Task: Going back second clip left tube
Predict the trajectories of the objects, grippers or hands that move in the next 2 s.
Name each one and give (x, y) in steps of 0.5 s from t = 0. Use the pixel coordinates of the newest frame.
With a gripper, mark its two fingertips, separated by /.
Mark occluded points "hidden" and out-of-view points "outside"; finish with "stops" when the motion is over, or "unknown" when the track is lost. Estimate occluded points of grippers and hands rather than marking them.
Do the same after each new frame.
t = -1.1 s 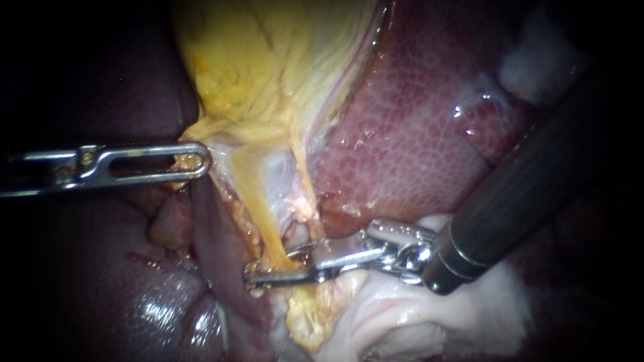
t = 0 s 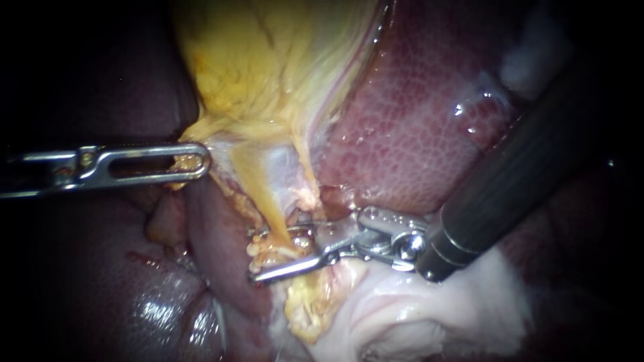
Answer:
yellow gallbladder with tubes: (282, 104) (282, 104) (283, 105) (286, 108) (297, 115)
white surgical clip: (274, 250) (275, 254) (278, 259) (284, 263) (297, 267)
white surgical clip: (276, 267) (277, 270) (279, 274) (285, 278) (296, 283)
left gripper: (209, 159)/(206, 164) (209, 159)/(206, 164) (208, 160)/(205, 165) (220, 167)/(217, 172) (253, 181)/(250, 186)
right gripper: (254, 232)/(254, 279) (274, 231)/(271, 276) (309, 221)/(309, 269) (379, 186)/(390, 241) (391, 180)/(406, 237)

